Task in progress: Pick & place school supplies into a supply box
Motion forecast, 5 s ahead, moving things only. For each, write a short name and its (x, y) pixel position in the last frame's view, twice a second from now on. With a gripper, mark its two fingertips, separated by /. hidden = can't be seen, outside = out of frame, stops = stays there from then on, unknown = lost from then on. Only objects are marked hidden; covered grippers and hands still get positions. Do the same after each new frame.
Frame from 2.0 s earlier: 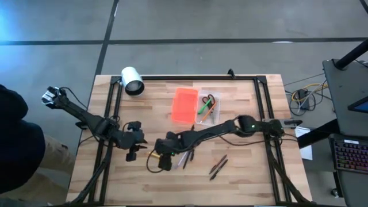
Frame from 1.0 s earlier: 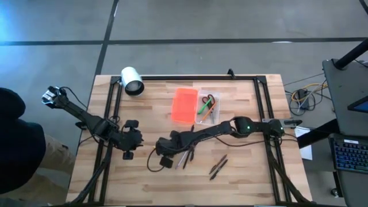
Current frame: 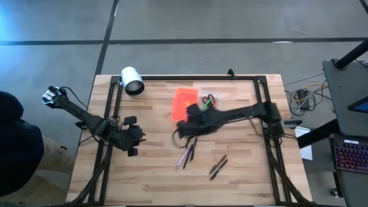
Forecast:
robot's left gripper: (146, 136)/(146, 139) (149, 135)/(149, 139) (149, 135)/(149, 138) (149, 134)/(150, 138) (150, 135)/(151, 137) (150, 143)/(152, 144) (152, 145)/(154, 146) (152, 147)/(153, 149) (151, 148)/(153, 151) (153, 144)/(155, 146) (154, 143)/(155, 145)
robot's right gripper: (193, 115)/(193, 114) (205, 109)/(206, 109) (206, 108)/(210, 108) (199, 118)/(205, 115) (204, 144)/(209, 142) (216, 153)/(222, 151) (225, 157)/(230, 156) (212, 161)/(216, 161) (213, 164)/(215, 160) (220, 166)/(217, 161) (216, 170)/(214, 165)

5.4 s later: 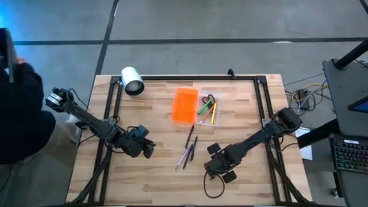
robot's right gripper: (218, 168)/(216, 164) (220, 167)/(218, 162) (218, 162)/(217, 160) (208, 156)/(208, 155) (206, 120)/(206, 120) (207, 110)/(208, 110) (203, 119)/(207, 114) (220, 164)/(219, 156) (221, 175)/(220, 167) (220, 169)/(220, 169) (210, 150)/(210, 150)

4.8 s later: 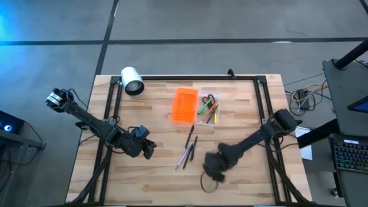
black pen: hidden (209, 124) (212, 108) stops
black pen: (190, 136) (190, 136) (190, 136) (190, 136) (190, 136) (190, 136) (190, 136) (189, 136) (186, 136) (186, 137) (193, 128)
robot's left gripper: (155, 144)/(156, 146) (155, 144)/(157, 146) (156, 144)/(158, 146) (158, 143)/(160, 144) (161, 137)/(162, 138) (166, 142)/(168, 144) (187, 135)/(189, 136) (187, 132)/(190, 134) (186, 132)/(188, 134) (185, 135)/(186, 135) (204, 130)/(205, 130)
robot's right gripper: (217, 163)/(217, 163) (208, 125)/(209, 125) (210, 104)/(211, 104) (205, 105)/(211, 103) (205, 117)/(212, 115) (219, 147)/(227, 147) (232, 146)/(240, 143) (231, 140)/(238, 135) (231, 138)/(237, 133) (230, 133)/(236, 128) (238, 122)/(243, 119)

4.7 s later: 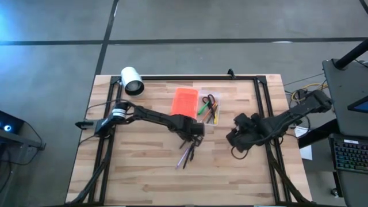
black pen: (187, 139) (198, 121) (206, 108) (204, 111) (201, 112) stops
lavender pen: (183, 158) (183, 158) (183, 158) (183, 158) (183, 158) (183, 158) (183, 158) hidden hidden hidden (209, 106)
robot's left gripper: (189, 137)/(189, 137) (211, 118)/(211, 118) (208, 103)/(209, 103) (204, 101)/(206, 101) (186, 133)/(188, 135) (183, 147)/(185, 149) (181, 153)/(184, 155) (182, 156)/(185, 157) (181, 155)/(182, 156) (194, 142)/(194, 142) (203, 107)/(204, 107)
robot's right gripper: (232, 129)/(238, 125) (240, 119)/(245, 117) (239, 119)/(243, 117) (238, 120)/(243, 118) (239, 121)/(243, 119) (238, 122)/(242, 119) (238, 123)/(242, 120) (238, 123)/(242, 120) (238, 123)/(242, 120) (237, 117)/(241, 115) (236, 114)/(239, 112)

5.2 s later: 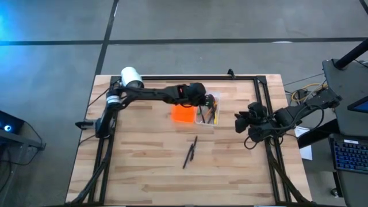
black pen: (188, 156) (188, 156) (188, 156) (188, 156) (188, 156) (188, 156) (193, 146) (200, 129) (205, 116) (204, 109) (204, 107)
robot's left gripper: (205, 100)/(205, 100) (205, 103)/(207, 103) (201, 116)/(204, 118) (187, 146)/(191, 148) (185, 153)/(189, 155) (186, 154)/(189, 156) (185, 151)/(186, 151) (199, 134)/(199, 134) (204, 104)/(204, 104) (203, 100)/(206, 100) (203, 110)/(207, 112)
robot's right gripper: (235, 114)/(239, 113) (232, 118)/(236, 116) (229, 123)/(235, 119) (229, 125)/(235, 121) (229, 126)/(236, 122) (230, 127)/(236, 122) (230, 127)/(236, 122) (230, 123)/(235, 120) (231, 125)/(236, 122) stops

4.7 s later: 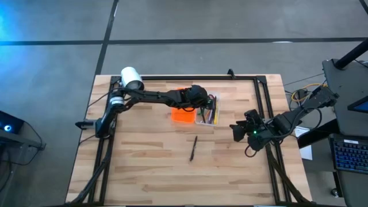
black pen: (194, 148) (194, 148) (194, 148) (194, 148) (194, 148) (196, 148) hidden hidden hidden (208, 109) hidden
robot's left gripper: (203, 100)/(206, 100) (199, 123)/(203, 126) (179, 137)/(183, 140) (153, 133)/(156, 136) (145, 127)/(147, 130) (144, 126)/(145, 129) (144, 126)/(145, 129) (144, 124)/(145, 126) (145, 125)/(147, 127) (157, 117)/(159, 118) (161, 114)/(164, 115)
robot's right gripper: (230, 125)/(236, 122) (225, 135)/(230, 132) (210, 151)/(214, 149) (192, 150)/(198, 149) (189, 150)/(196, 149) (197, 147)/(199, 147) (204, 133)/(204, 133) (211, 105)/(212, 105) (209, 106)/(213, 106) (209, 106)/(215, 105) (203, 109)/(203, 109)

